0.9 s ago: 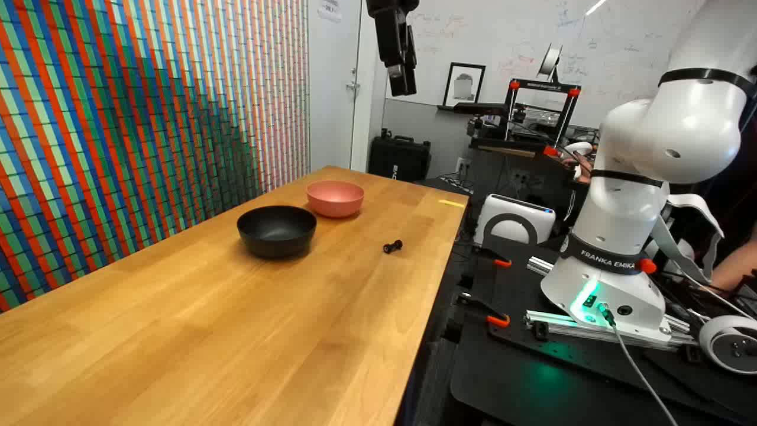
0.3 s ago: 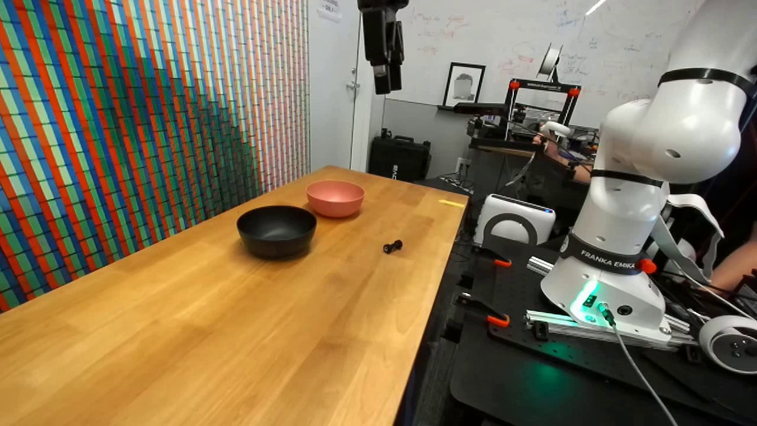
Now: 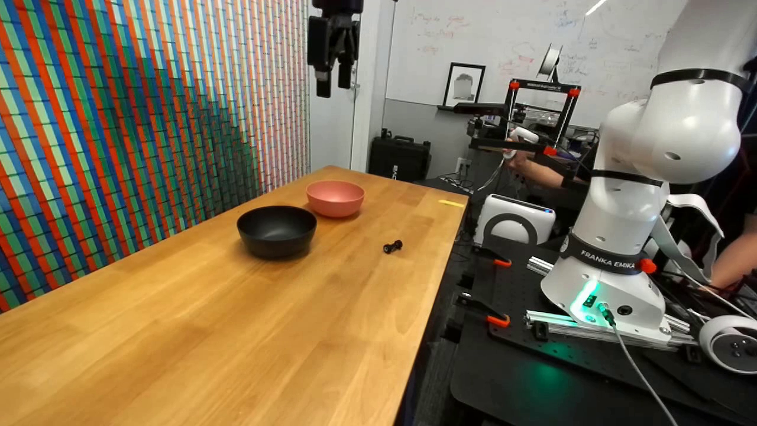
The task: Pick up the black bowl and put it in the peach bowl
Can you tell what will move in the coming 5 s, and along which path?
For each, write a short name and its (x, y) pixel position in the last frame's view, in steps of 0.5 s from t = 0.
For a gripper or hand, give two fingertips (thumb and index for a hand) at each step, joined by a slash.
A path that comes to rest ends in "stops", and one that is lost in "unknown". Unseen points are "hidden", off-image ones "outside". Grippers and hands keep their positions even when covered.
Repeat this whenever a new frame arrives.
black bowl: (277, 231) (277, 231) (277, 231) (277, 231) (279, 226) (281, 221) (280, 202) (293, 159) (318, 155) (332, 170) (336, 192)
human hand on the left: (516, 144)/(505, 151) (487, 162)/(475, 168) (474, 185)/(464, 191) (473, 193)/(465, 199) (474, 182)/(465, 188) (476, 169)/(465, 174) (481, 155)/(470, 160) (497, 156)/(487, 161) (501, 166)/(491, 172) (498, 171)/(487, 176) (498, 160)/(487, 164)
human hand on the right: outside outside (674, 278)/(683, 286) (672, 278)/(681, 286) (672, 278)/(681, 286) (672, 278)/(681, 286) (672, 279)/(681, 286) (672, 279)/(681, 286) (670, 277)/(679, 285) (666, 270)/(674, 279) (664, 268)/(672, 275)
gripper: (342, 88)/(323, 97) (289, 142)/(266, 161) (267, 198)/(245, 223) (272, 229)/(253, 257) (277, 244)/(268, 258) (273, 247)/(272, 249) (262, 224)/(261, 225) (272, 164)/(271, 166) (302, 167)/(301, 168) (317, 180)/(316, 181) (329, 172)/(319, 183)

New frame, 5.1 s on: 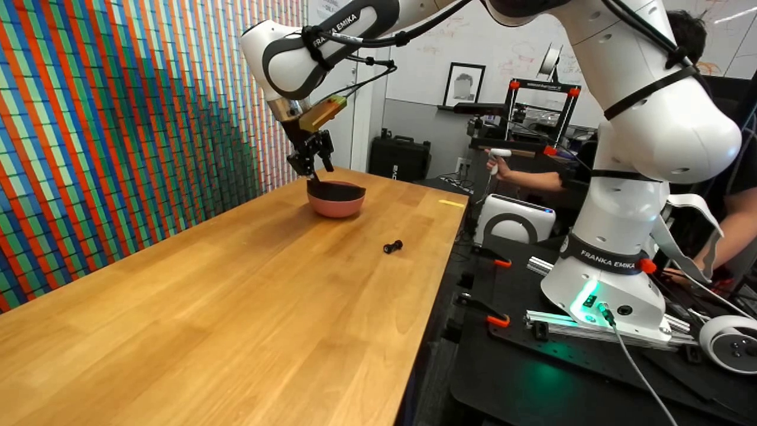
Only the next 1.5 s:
human hand on the left: (498, 159)/(487, 162) (508, 116)/(497, 122) (518, 107)/(506, 115) (522, 109)/(509, 115)
gripper: (330, 170)/(318, 183) (304, 132)/(286, 147) (285, 78)/(269, 82) (299, 74)/(283, 75)

